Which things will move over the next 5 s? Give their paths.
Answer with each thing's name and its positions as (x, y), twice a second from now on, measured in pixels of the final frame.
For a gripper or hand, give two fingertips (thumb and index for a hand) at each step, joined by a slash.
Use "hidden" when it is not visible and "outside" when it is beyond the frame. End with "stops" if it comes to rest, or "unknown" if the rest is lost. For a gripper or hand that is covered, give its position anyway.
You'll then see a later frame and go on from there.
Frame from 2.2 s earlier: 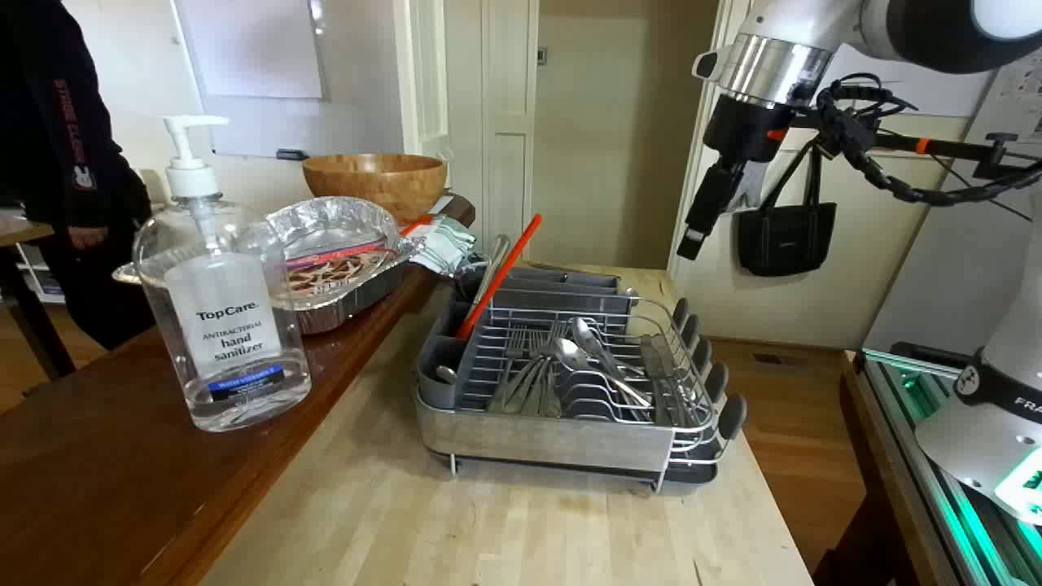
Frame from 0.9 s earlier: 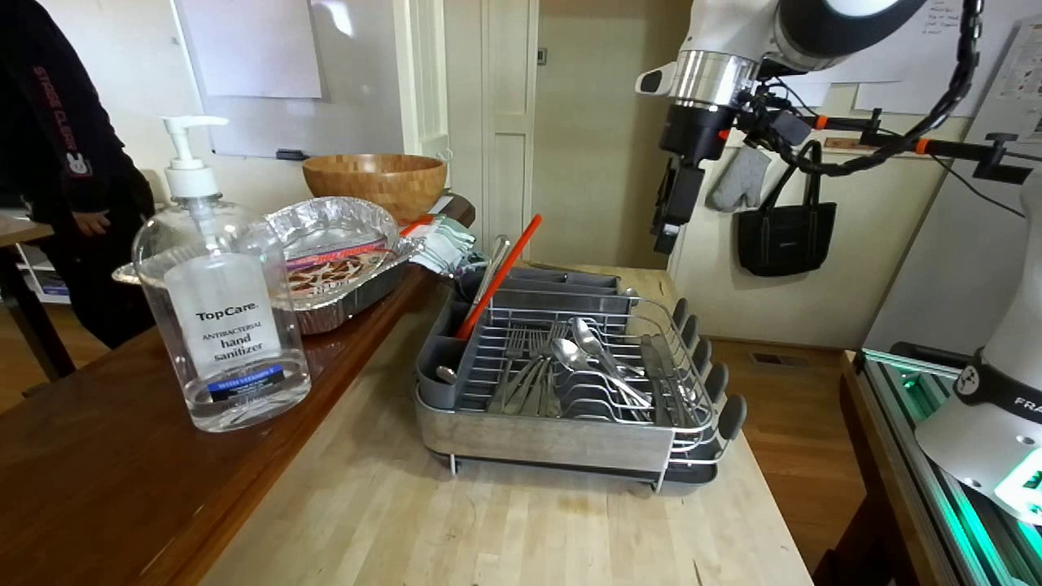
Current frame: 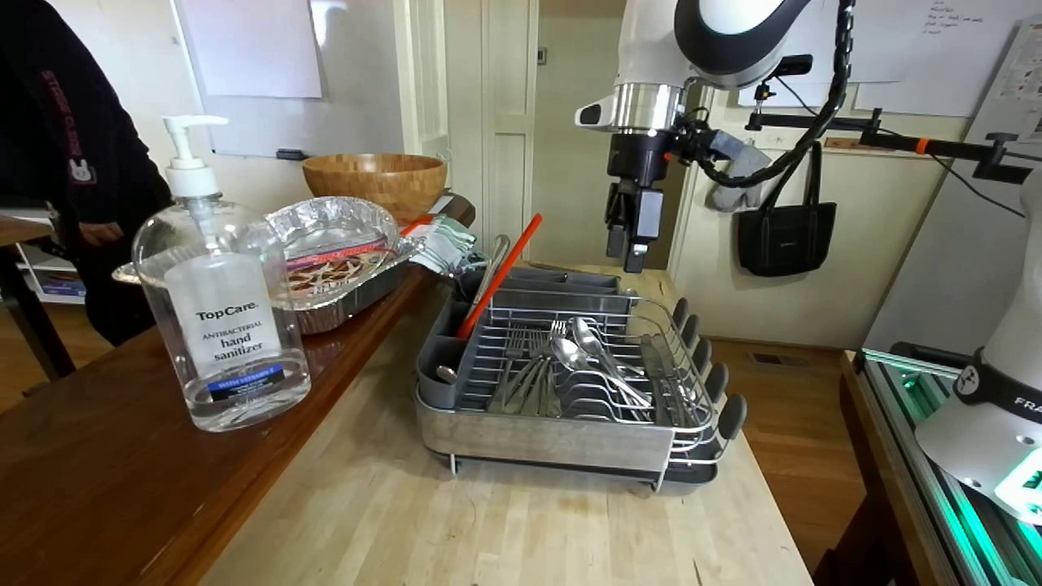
metal spoon: (596, 368) (596, 368) (596, 368) (596, 368) (596, 368) (596, 368) (596, 368) (600, 368) (600, 354) (579, 328) (545, 311)
metal spoon: (601, 355) (601, 355) (601, 355) (601, 355) (601, 355) (601, 355) (602, 357) (603, 357) (602, 348) (583, 326) (549, 309)
hand on the left: (120, 233)/(111, 243) (72, 264)/(63, 278) (85, 218)/(75, 226) outside outside outside outside outside outside outside outside
gripper: (614, 258)/(632, 273) (606, 291)/(640, 297) (596, 295)/(624, 301) (567, 291)/(589, 297) (565, 311)/(591, 312) (570, 319)/(593, 318) (571, 330)/(586, 329) (573, 325)/(575, 325) (568, 320)/(570, 320) (550, 286)/(551, 286) (527, 264)/(526, 265)

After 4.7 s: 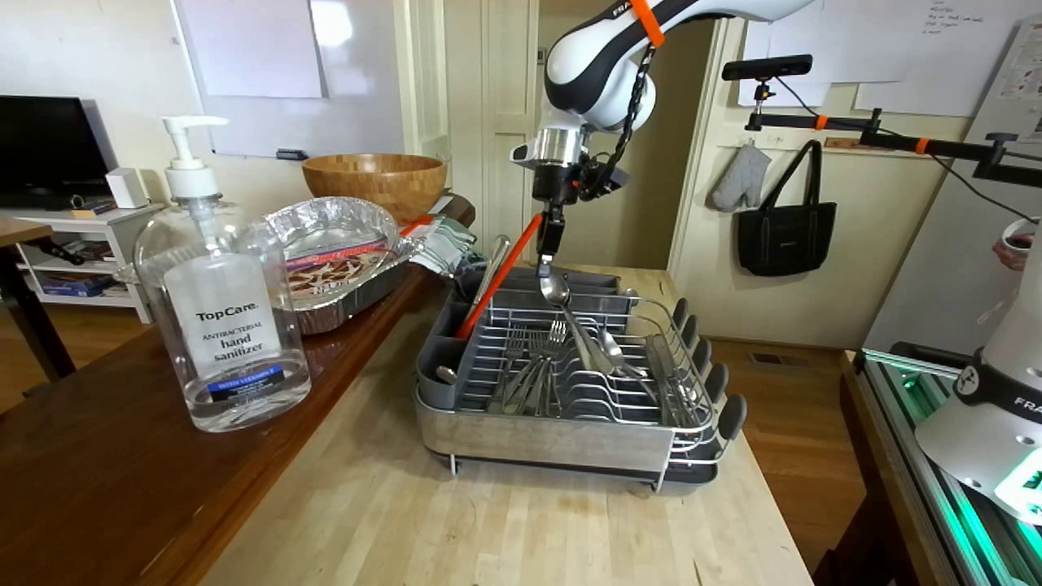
metal spoon: (570, 319) (533, 307) (556, 286) (598, 247) (611, 234) (606, 215) (589, 216) (575, 219) (565, 226) (565, 242) (565, 259)
metal spoon: (575, 317) (537, 305) (560, 286) (602, 246) (616, 232) (611, 215) (592, 215) (578, 218) (568, 224) (568, 241) (568, 257)
hand on the right: (1014, 239)/(996, 247) (1008, 220)/(990, 230) (983, 197)/(965, 207) (995, 212)/(978, 223) (1014, 217)/(998, 227) (1009, 221)/(994, 232) (1012, 229)/(997, 237) outside outside outside outside
gripper: (543, 278)/(544, 279) (520, 258)/(519, 259) (537, 242)/(537, 242) (582, 204)/(583, 203) (583, 202)/(584, 201) (575, 179)/(577, 178) (554, 178)/(557, 178) (552, 173)/(555, 173) (539, 190)/(542, 190) (551, 223)/(554, 224) (541, 224)/(544, 225)

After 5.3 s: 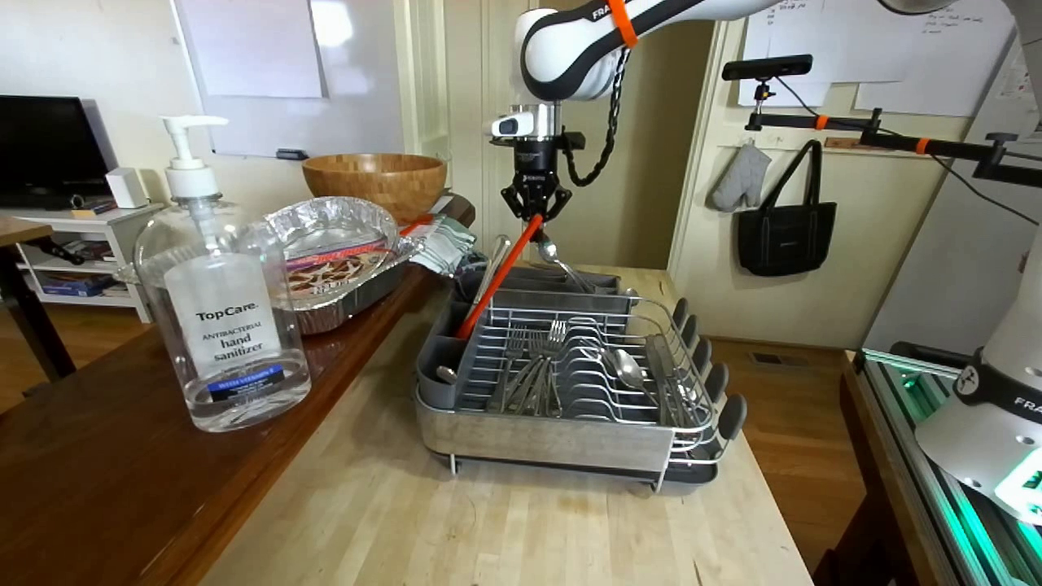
metal spoon: (568, 269) (574, 283) (575, 290) (575, 290) hidden hidden hidden hidden hidden hidden hidden
hand on the right: outside outside (1019, 260)/(1005, 270) (1016, 258)/(1001, 268) outside outside outside (993, 184)/(977, 192) outside outside (962, 153)/(948, 163)
gripper: (536, 241)/(539, 242) (540, 261)/(543, 261) (540, 267)/(543, 267) (536, 267)/(543, 267) (526, 259)/(554, 263) (539, 233)/(575, 235) (564, 219)/(606, 218) (548, 221)/(592, 219) (526, 223)/(574, 217) (544, 200)/(592, 190) (541, 206)/(589, 195)

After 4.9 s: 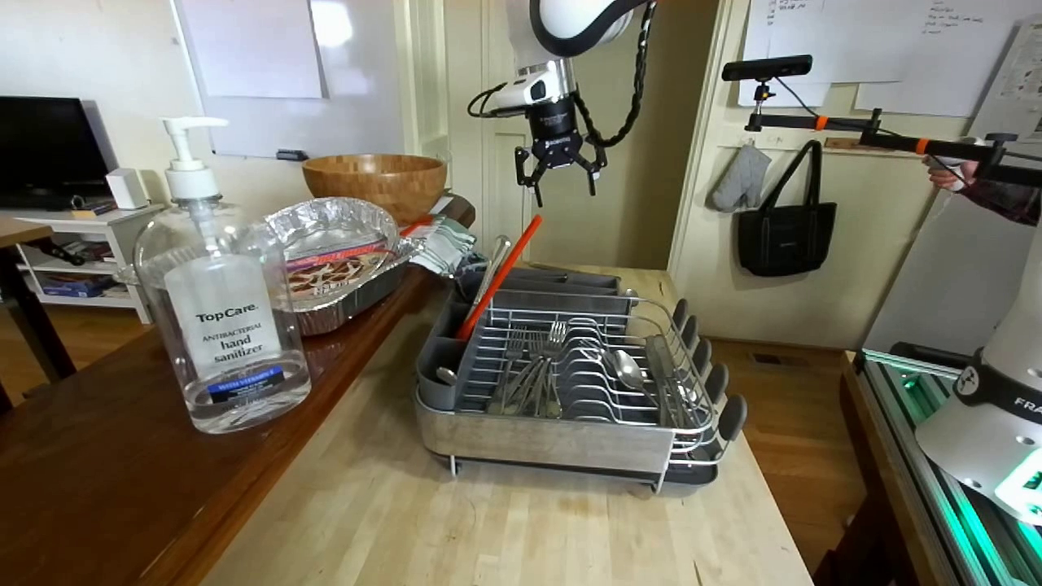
hand on the right: (944, 160)/(930, 169) (1009, 139)/(995, 151) (1034, 189)/(1021, 195) (1030, 186)/(1016, 193) (1026, 183)/(1011, 190) (1025, 190)/(1011, 199) (1018, 198)/(1003, 208) (1002, 197)/(985, 207) (1006, 212)/(990, 221) (979, 137)/(962, 147) (984, 186)/(968, 196)
gripper: (544, 205)/(591, 193) (549, 213)/(599, 205) (587, 228)/(637, 224) (579, 255)/(628, 247) (578, 256)/(627, 248) (572, 271)/(624, 271) (564, 280)/(615, 285) (562, 283)/(612, 287) (557, 291)/(605, 295) (558, 290)/(609, 294) (554, 304)/(605, 309)

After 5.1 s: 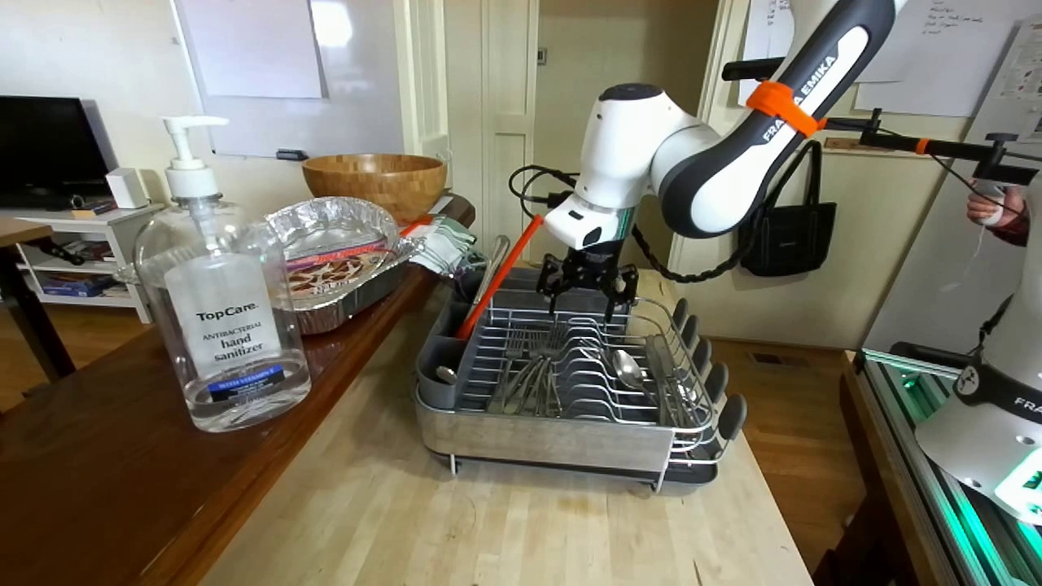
metal fork: (536, 366) (536, 366) (536, 366) (536, 366) (536, 366) (530, 366) (521, 361) (527, 353) (537, 349) (549, 340) (552, 334)
hand on the right: (985, 194)/(969, 203) (980, 180)/(963, 191) (962, 168)/(947, 179) (948, 166)/(933, 176) (954, 179)/(939, 190) (965, 181)/(950, 191) (968, 180)/(953, 190) (975, 162)/(958, 172) (979, 129)/(962, 138) (971, 113)/(954, 123) (979, 104)/(961, 116)
gripper: (553, 312)/(604, 317) (545, 344)/(597, 351) (544, 340)/(596, 346) (557, 336)/(608, 331) (548, 330)/(597, 325) (550, 335)/(596, 333) (563, 329)/(591, 329) (567, 325)/(576, 325) (576, 313)/(580, 313) (592, 302)/(596, 302) (597, 271)/(601, 271)

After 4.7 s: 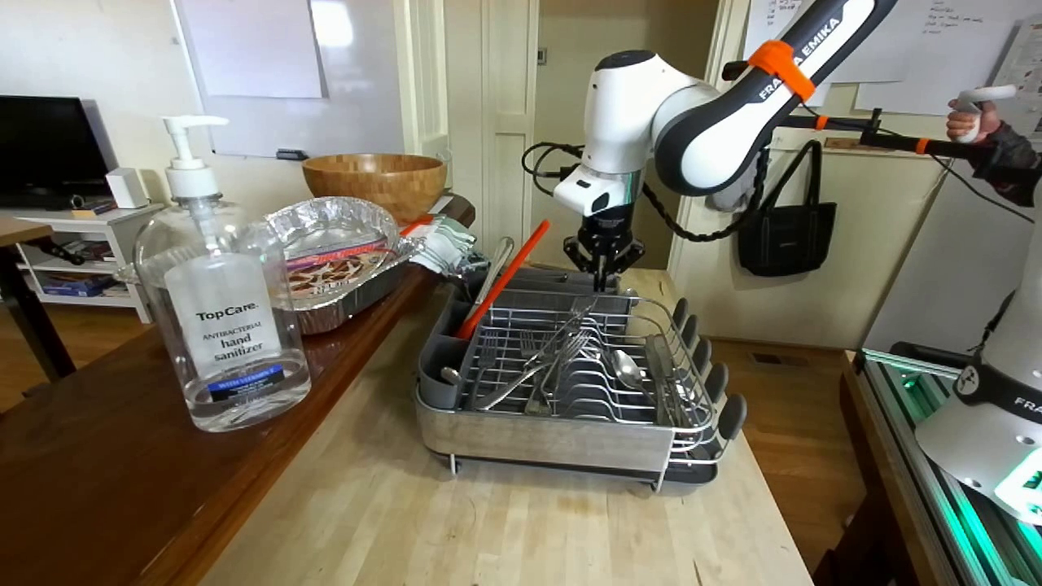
hand on the right: (967, 103)/(949, 114) (989, 106)/(972, 117) (999, 117)/(982, 128) (991, 142)/(974, 152) (982, 166)/(966, 176) (970, 173)/(955, 182) (965, 174)/(949, 184) (965, 172)/(949, 182) (983, 145)/(965, 155) (992, 128)/(974, 138) (989, 124)/(972, 134)
gripper: (596, 289)/(600, 289) (597, 263)/(601, 264) (591, 273)/(610, 276) (588, 283)/(635, 294) (583, 280)/(633, 293) (569, 298)/(619, 308) (561, 305)/(610, 313) (564, 310)/(602, 316) (574, 311)/(585, 313) (577, 308)/(582, 308) (584, 285)/(589, 286)

